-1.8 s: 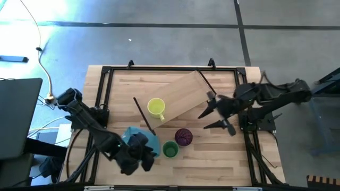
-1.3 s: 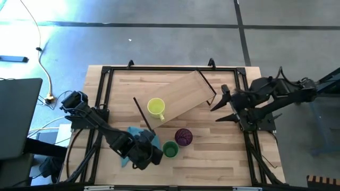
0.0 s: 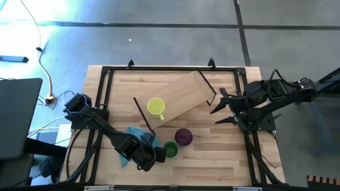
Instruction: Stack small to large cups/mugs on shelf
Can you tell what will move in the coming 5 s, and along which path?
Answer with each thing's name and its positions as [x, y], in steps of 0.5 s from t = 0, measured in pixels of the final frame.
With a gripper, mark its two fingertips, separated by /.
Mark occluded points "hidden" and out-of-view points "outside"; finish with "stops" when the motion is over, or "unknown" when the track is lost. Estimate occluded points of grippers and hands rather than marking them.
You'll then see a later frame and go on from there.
green cup: [171, 149] [171, 148] [172, 148] [173, 148] [175, 148] [176, 149] [176, 150] [176, 146] [177, 141] [177, 131] [178, 112]
robot's left gripper: [158, 153]/[162, 154] [161, 154]/[166, 155] [162, 153]/[167, 154] [167, 148]/[171, 149] [167, 148]/[171, 149] [168, 149]/[170, 149] [169, 149]/[169, 149] [165, 152]/[165, 152] [162, 140]/[162, 140] [170, 124]/[170, 124] [174, 102]/[174, 102]

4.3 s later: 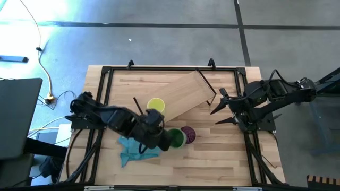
green cup: [177, 138] [178, 119] [178, 100] [178, 92] [177, 92] [175, 93] [174, 95] [173, 96] [173, 97] [176, 97] [176, 98]
robot's left gripper: [167, 132]/[167, 132] [174, 110]/[174, 110] [173, 91]/[173, 91] [168, 84]/[168, 84] [169, 85]/[169, 85] [167, 85]/[167, 85] [168, 87]/[168, 87] [167, 88]/[167, 88] [167, 88]/[167, 88] [170, 89]/[170, 89] [170, 89]/[170, 89]

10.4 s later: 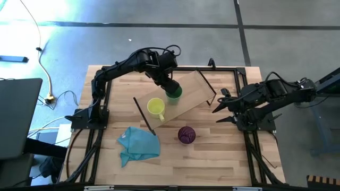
robot's left gripper: [168, 86]/[169, 87] [170, 88]/[171, 89] [170, 88]/[171, 89] [170, 88]/[171, 89] [170, 89]/[172, 90] [167, 85]/[173, 91] [160, 74]/[166, 79] [140, 80]/[142, 88] [134, 110]/[135, 121] [131, 127]/[133, 138] [126, 130]/[128, 141]
robot's right gripper: [216, 122]/[213, 114] [216, 122]/[213, 114] [216, 121]/[213, 113] [216, 121]/[213, 113] [216, 121]/[213, 113] [216, 121]/[213, 113] [215, 119]/[212, 111] [205, 125]/[204, 118] [194, 132]/[193, 124] [188, 131]/[190, 124] [187, 130]/[188, 123]

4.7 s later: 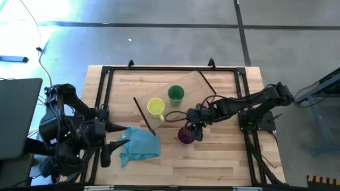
tall purple cup: [186, 135] [186, 135] [187, 135] [188, 135] [191, 135] [198, 132] [206, 123] [208, 109] [211, 94] [212, 79] [200, 80]
robot's right gripper: [188, 129]/[189, 123] [186, 130]/[188, 124] [186, 128]/[187, 124] [187, 126]/[187, 125] [191, 128]/[191, 128] [201, 123]/[201, 123] [209, 115]/[209, 115] [213, 104]/[213, 104] [217, 85]/[217, 85] [219, 68]/[219, 68] [203, 71]/[203, 71]

